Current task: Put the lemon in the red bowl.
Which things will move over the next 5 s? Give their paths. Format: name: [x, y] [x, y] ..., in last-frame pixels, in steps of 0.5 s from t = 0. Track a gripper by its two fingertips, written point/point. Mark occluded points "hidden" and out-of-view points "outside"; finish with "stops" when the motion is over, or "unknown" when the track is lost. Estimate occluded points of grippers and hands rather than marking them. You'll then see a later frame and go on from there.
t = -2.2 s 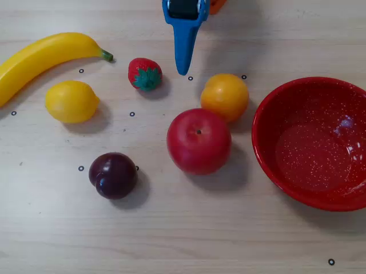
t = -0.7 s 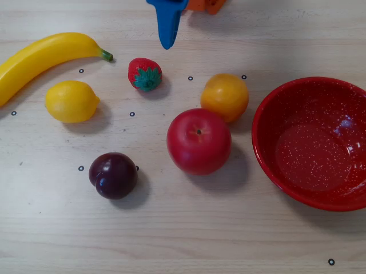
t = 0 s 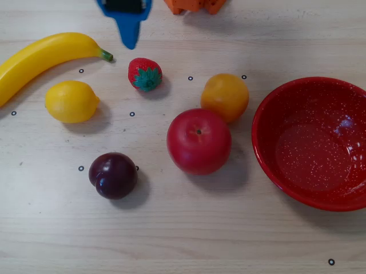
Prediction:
blue gripper: [131, 48]/[132, 46] [91, 69]/[94, 60] [71, 95]/[75, 62] [57, 116]/[61, 65] [56, 127]/[60, 71] [59, 138]/[61, 79] [56, 140]/[58, 80] [63, 144]/[62, 81] [68, 147]/[64, 83] [71, 150]/[66, 83] [71, 150]/[65, 83]

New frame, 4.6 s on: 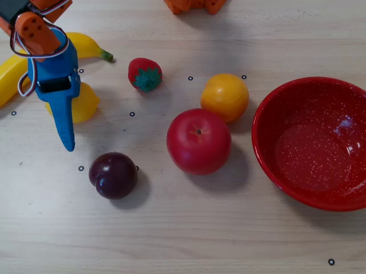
yellow lemon: [72, 102] [72, 102] [72, 102] [72, 101] [73, 98] [73, 88] [132, 88] [205, 89] [279, 91] [299, 116] [318, 141]
blue gripper: [70, 150]/[66, 83] [71, 150]/[65, 83] [74, 145]/[65, 83] [77, 139]/[65, 83] [79, 134]/[66, 81] [79, 125]/[65, 72] [144, 126]/[124, 78] [226, 129]/[199, 88] [308, 133]/[273, 98] [327, 131]/[289, 110] [347, 130]/[305, 122]

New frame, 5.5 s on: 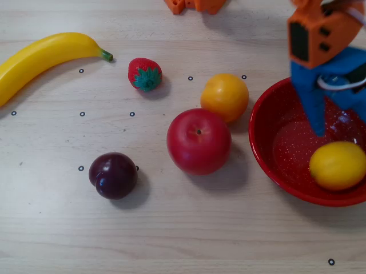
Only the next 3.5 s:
yellow lemon: [338, 166] [336, 148] [334, 131] [334, 124] stops
blue gripper: [365, 128]/[320, 134] [288, 101]/[262, 103] [210, 74]/[203, 72] [180, 72]/[181, 68] [184, 83]/[184, 79] [191, 78]/[191, 75] [191, 74]/[191, 72] [193, 74]/[193, 72]

